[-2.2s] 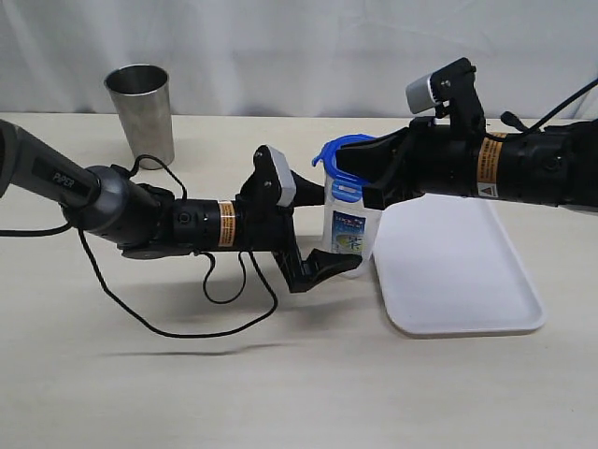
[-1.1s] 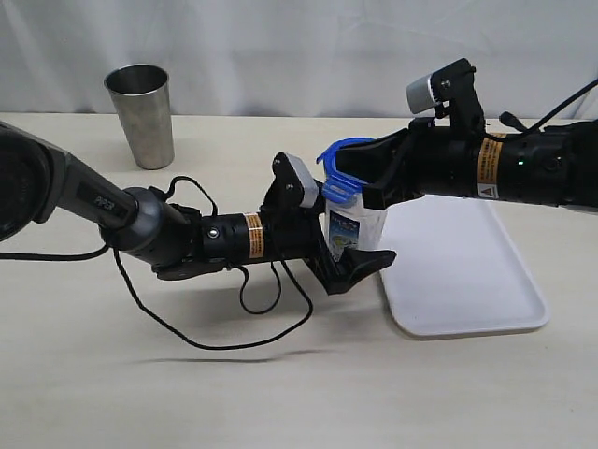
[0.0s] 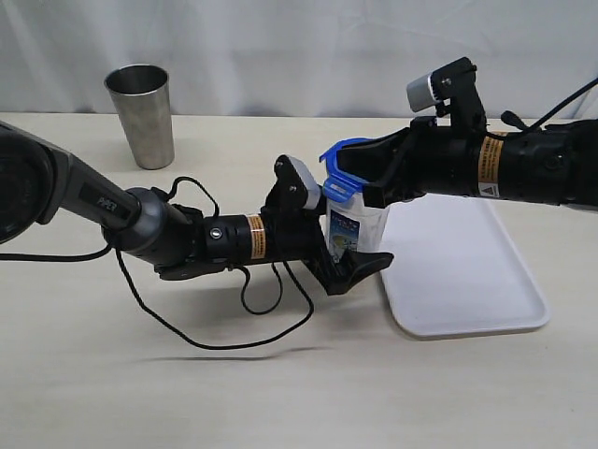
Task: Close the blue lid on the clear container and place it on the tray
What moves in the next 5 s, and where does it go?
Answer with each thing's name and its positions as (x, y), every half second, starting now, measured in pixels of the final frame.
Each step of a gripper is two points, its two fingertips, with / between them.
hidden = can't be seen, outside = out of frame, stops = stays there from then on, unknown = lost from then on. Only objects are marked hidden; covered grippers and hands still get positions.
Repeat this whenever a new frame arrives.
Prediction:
clear plastic container: (358, 221) (359, 223) (341, 230) (329, 235) (319, 238) (320, 244) (318, 244) (313, 245) (312, 246) stops
blue snap lid: (363, 163) (363, 165) (346, 173) (335, 180) (324, 181) (324, 189) (320, 190) (311, 190) (310, 191) (309, 194) (304, 198)
robot's left gripper: (357, 203)/(393, 259) (361, 210)/(388, 250) (346, 217)/(363, 262) (343, 224)/(354, 271) (333, 226)/(341, 274) (336, 234)/(341, 282) (336, 235)/(341, 284) (334, 236)/(337, 285) (333, 235)/(337, 284) (334, 237)/(336, 287) (332, 237)/(333, 289)
robot's right gripper: (335, 160)/(338, 159) (335, 161)/(337, 159) (351, 125)/(377, 115) (483, 104)/(519, 103) (401, 101)/(425, 106) (346, 165)/(367, 167) (338, 180)/(358, 184) (317, 192)/(334, 199) (319, 197)/(335, 206) (320, 203)/(335, 213) (313, 208)/(330, 216)

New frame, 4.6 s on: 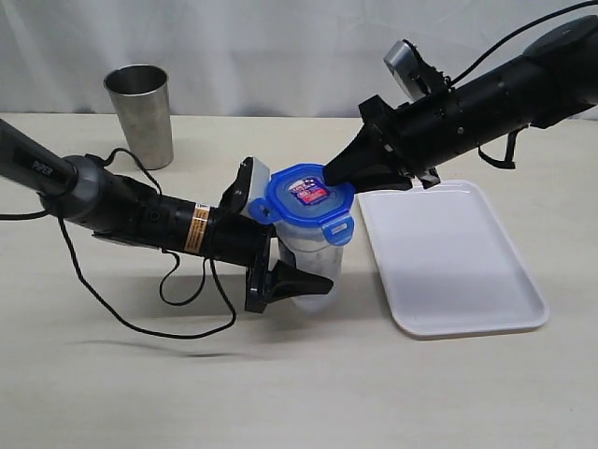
clear plastic container: (311, 248) (311, 249) (316, 247) (318, 239) (313, 227) (310, 222) (309, 223) (307, 223) (303, 223) (302, 224) (307, 225)
blue snap lid: (308, 195) (306, 199) (317, 198) (320, 189) (315, 173) (312, 168) (311, 170) (308, 171) (301, 169) (301, 171) (309, 174)
robot's left gripper: (334, 237)/(336, 288) (333, 238)/(334, 290) (334, 236)/(338, 287) (332, 229)/(339, 277) (326, 216)/(339, 260) (324, 214)/(337, 258) (324, 214)/(337, 258) (323, 216)/(335, 260) (318, 213)/(331, 255) (316, 214)/(328, 258) (322, 216)/(333, 263)
robot's right gripper: (318, 204)/(333, 214) (316, 209)/(333, 217) (330, 196)/(352, 204) (339, 185)/(368, 188) (340, 174)/(362, 172) (333, 148)/(360, 140) (330, 161)/(357, 153) (315, 179)/(337, 177) (301, 185)/(320, 189) (303, 187)/(323, 193) (315, 190)/(341, 182)

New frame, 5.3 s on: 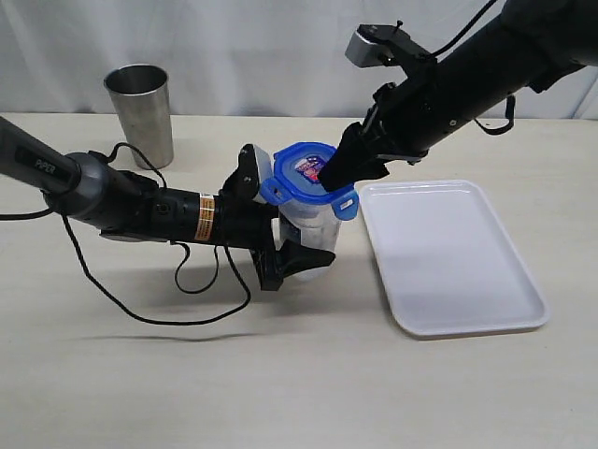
clear plastic container: (310, 224) (311, 223) (311, 223) (311, 223) (310, 224) (299, 223) stops
blue snap lid: (312, 172) (313, 170) (314, 168) (314, 168) (313, 171) (298, 168) (302, 166) stops
robot's left gripper: (323, 215)/(335, 260) (322, 214)/(335, 258) (322, 214)/(334, 258) (321, 214)/(334, 258) (321, 214)/(334, 258) (314, 212)/(327, 253) stops
robot's right gripper: (321, 183)/(349, 169) (315, 176)/(351, 158) (313, 140)/(349, 121) (258, 168)/(296, 131) (279, 182)/(310, 149) (278, 193)/(306, 160) (294, 202)/(320, 168) (258, 182)/(291, 148) (242, 171)/(282, 144) (264, 198)/(290, 169) (266, 195)/(288, 164)

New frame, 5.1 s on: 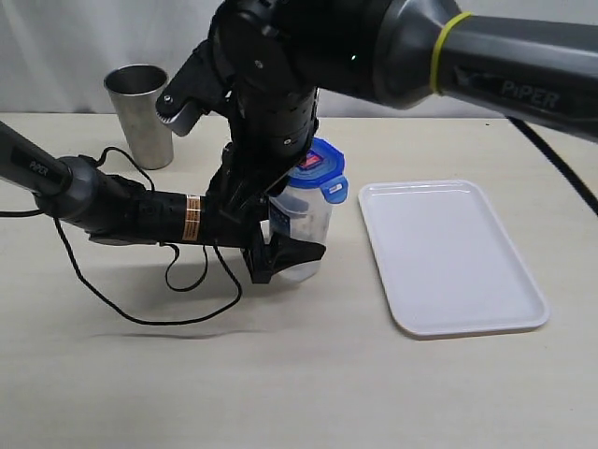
clear plastic container: (302, 220) (301, 217) (301, 216) (303, 217) (303, 220) (302, 223) (298, 222) (291, 218) (285, 215) (296, 222) (301, 222)
blue snap lid: (303, 161) (301, 157) (299, 154) (300, 157) (301, 160) (301, 165) (297, 164) (290, 159) (284, 156) (296, 165) (301, 167)
robot's left gripper: (312, 210)/(325, 250) (311, 207)/(326, 245) (311, 207)/(326, 245) (315, 212)/(326, 254) (319, 209)/(329, 251) (319, 214)/(328, 258) (319, 214)/(327, 258) (312, 214)/(322, 256) (302, 205)/(315, 244) (312, 209)/(321, 252) (321, 208)/(328, 252)
robot's right gripper: (264, 198)/(284, 165) (269, 194)/(281, 166) (269, 200)/(278, 167) (272, 220)/(289, 171) (241, 199)/(264, 147) (325, 187)/(331, 146) (334, 198)/(329, 150) (315, 205)/(311, 167) (293, 205)/(289, 174) (252, 219)/(261, 186) (277, 127)/(316, 112)

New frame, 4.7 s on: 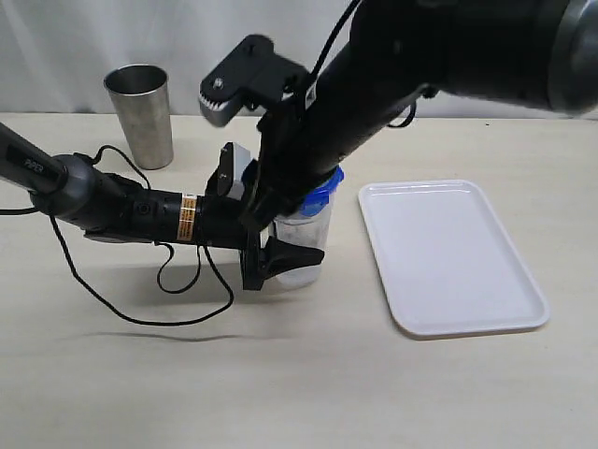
clear plastic container: (301, 224) (301, 220) (297, 224) (294, 231) (298, 230) (298, 231) (299, 230) (299, 231) (297, 234) (292, 239) (295, 232)
blue snap lid: (301, 169) (301, 165) (297, 170) (293, 186) (300, 213) (301, 218) (302, 219) (302, 222) (298, 228) (292, 240) (296, 214)
robot's left gripper: (316, 212)/(324, 255) (321, 208)/(328, 251) (320, 209)/(327, 253) (317, 219)/(321, 265) (323, 215)/(319, 272) (324, 216)/(319, 272) (323, 215)/(319, 271) (324, 216)/(319, 272) (324, 216)/(320, 272) (323, 215)/(316, 282) (321, 205)/(322, 261)
robot's right gripper: (246, 208)/(269, 171) (316, 127)/(355, 120) (326, 154)/(351, 157) (301, 177)/(320, 183) (304, 148)/(321, 124) (283, 195)/(283, 147) (295, 216)/(293, 176) (292, 220)/(292, 189) (292, 224)/(292, 194) (281, 252)/(281, 224) (282, 177)/(289, 159)

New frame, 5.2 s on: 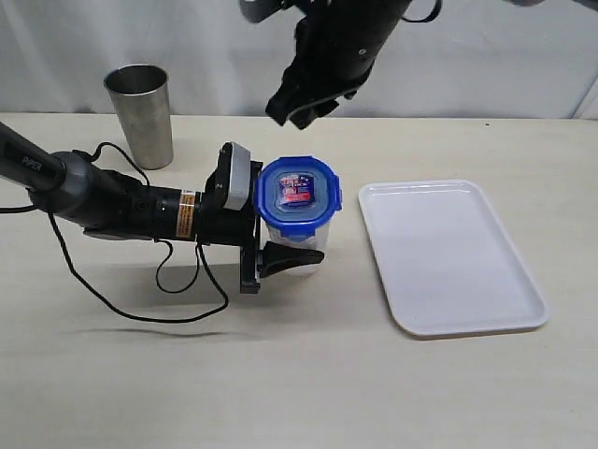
clear plastic container: (296, 225) (294, 217) (292, 224) (289, 224) (291, 220) (295, 218) (306, 209) (385, 165) (383, 138) (392, 151) (407, 168)
blue snap lid: (297, 193) (292, 172) (290, 182) (287, 182) (288, 176) (293, 172) (312, 159) (415, 156) (417, 176) (435, 188) (460, 195)
robot's left gripper: (322, 205)/(325, 256) (318, 197)/(324, 243) (318, 207)/(321, 254) (316, 208)/(318, 255) (314, 204)/(319, 250) (315, 201)/(321, 244) (330, 198)/(326, 241) (392, 142)/(401, 192) (396, 120)/(360, 156) (399, 123)/(360, 157) (435, 140)/(419, 192)
robot's right gripper: (293, 121)/(314, 103) (293, 131)/(324, 134) (294, 183)/(323, 186) (299, 177)/(317, 183) (301, 167)/(319, 177) (333, 89)/(361, 108) (416, 44)/(420, 45) (526, 114)/(529, 114) (546, 117)/(550, 117) stops

